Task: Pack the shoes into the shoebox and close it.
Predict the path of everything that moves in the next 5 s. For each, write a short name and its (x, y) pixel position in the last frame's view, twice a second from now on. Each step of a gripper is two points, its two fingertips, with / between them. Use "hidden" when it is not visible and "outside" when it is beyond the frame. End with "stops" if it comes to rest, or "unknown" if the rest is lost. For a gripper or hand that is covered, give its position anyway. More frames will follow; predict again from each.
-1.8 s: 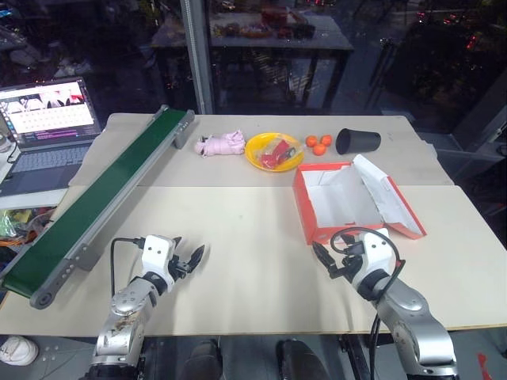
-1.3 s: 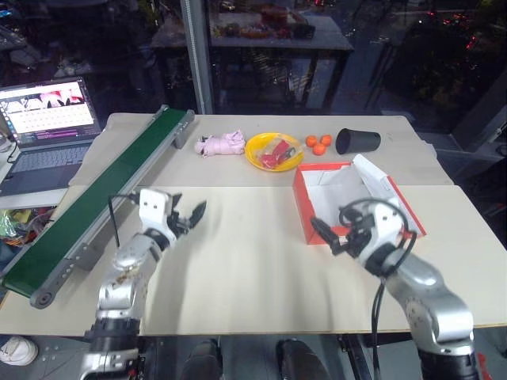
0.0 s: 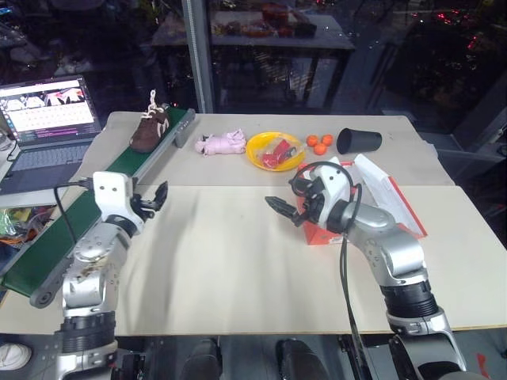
brown shoe with white laces: (150, 130) (132, 148) (113, 168) (110, 171) (182, 130) (283, 108) (309, 117) (374, 104) (366, 168) (358, 187) (352, 188)
left gripper: (136, 177)/(167, 180) (102, 166)/(130, 170) (82, 171)/(109, 177) (89, 176)/(113, 181) (161, 137)/(180, 142) (264, 114)/(276, 118) (290, 119)/(303, 126) (209, 86)/(242, 101) (217, 109)/(249, 125) (219, 115)/(251, 133) (216, 115)/(248, 132)
right gripper: (265, 198)/(288, 181) (249, 205)/(270, 185) (246, 208)/(265, 186) (250, 208)/(270, 186) (273, 155)/(285, 152) (307, 92)/(308, 109) (317, 97)/(318, 107) (378, 85)/(381, 93) (368, 154)/(372, 150) (358, 167)/(363, 158) (350, 156)/(355, 145)

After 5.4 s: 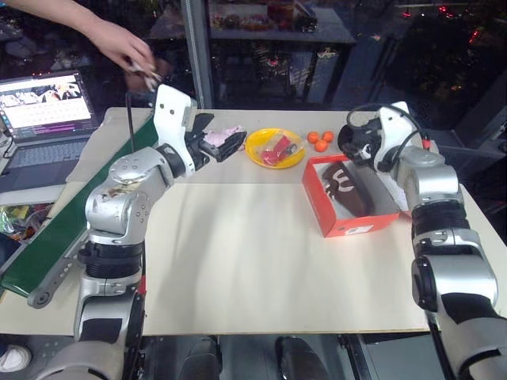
brown shoe with white laces: (347, 188) (347, 188) (347, 188) (347, 188) (347, 188) (347, 188) (347, 188) (347, 188) (347, 188) (346, 193) (345, 216)
brown shoe with white laces: (146, 78) (158, 112) (149, 132) (130, 152) (109, 171) (168, 150) (246, 118) (317, 91) (344, 149) (354, 191) (348, 223)
red shoebox with hinged lid: (363, 194) (363, 194) (363, 194) (363, 194) (363, 194) (363, 194) (363, 194) (363, 194) (363, 194) (361, 197) (358, 218)
left gripper: (214, 115)/(246, 132) (149, 145)/(183, 153) (87, 182)/(121, 182) (81, 181)/(115, 183) (81, 188)/(113, 189) (139, 167)/(169, 172) (211, 138)/(239, 149) (265, 116)/(300, 131) (225, 112)/(259, 123) (198, 115)/(231, 123) (188, 123)/(221, 130)
right gripper: (342, 147)/(349, 135) (281, 173)/(295, 157) (230, 209)/(247, 187) (231, 207)/(249, 186) (236, 205)/(255, 184) (258, 170)/(271, 160) (284, 128)/(291, 129) (314, 92)/(315, 103) (343, 150)/(347, 150) (358, 192)/(363, 186) (354, 221)/(358, 213)

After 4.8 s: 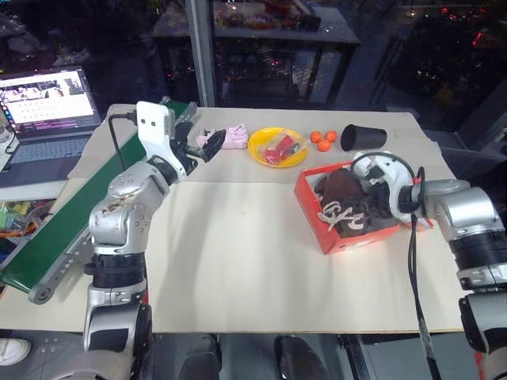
brown shoe with white laces: (345, 201) (345, 237) (334, 239) (331, 234) (332, 233) (330, 230) (311, 225) (293, 220) (276, 218) stops
brown shoe with white laces: (345, 203) (351, 253) (339, 255) (334, 249) (334, 249) (332, 247) (309, 242) (287, 237) (264, 231) stops
red shoebox with hinged lid: (358, 203) (358, 240) (348, 242) (344, 236) (345, 235) (343, 232) (325, 227) (306, 222) (289, 217) (291, 216) (291, 204)
left gripper: (193, 122)/(226, 130) (181, 125)/(215, 131) (185, 127)/(219, 135) (219, 150)/(247, 169) (250, 164)/(270, 188) (276, 173)/(288, 203) (270, 169)/(282, 199) (263, 165)/(277, 195) (260, 160)/(275, 191) (262, 158)/(276, 190) (256, 157)/(270, 189)
right gripper: (353, 203)/(358, 196) (356, 249)/(359, 240) (320, 249)/(318, 236) (301, 207)/(313, 190) (377, 233)/(388, 226) (428, 248)/(435, 260) (392, 242)/(398, 248) (355, 236)/(361, 236) (324, 241)/(329, 238) (338, 232)/(343, 228) (341, 212)/(346, 206)

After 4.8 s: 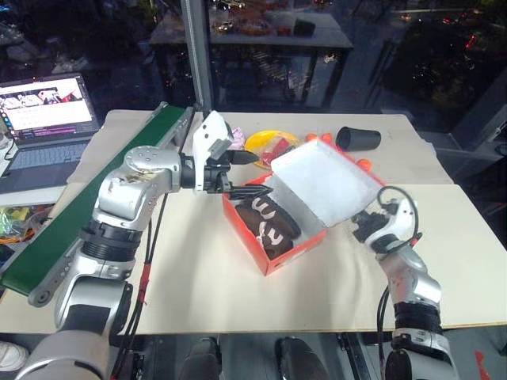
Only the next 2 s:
red shoebox with hinged lid: (299, 203) (279, 205) (278, 217) (278, 224) (278, 224)
left gripper: (259, 158)/(273, 189) (253, 155)/(266, 188) (243, 166)/(259, 195) (230, 183)/(248, 207) (210, 203)/(231, 222)
right gripper: (352, 218)/(356, 214) (326, 201)/(330, 196) (284, 219)/(288, 214) (286, 227)/(298, 218) (343, 235)/(368, 223)

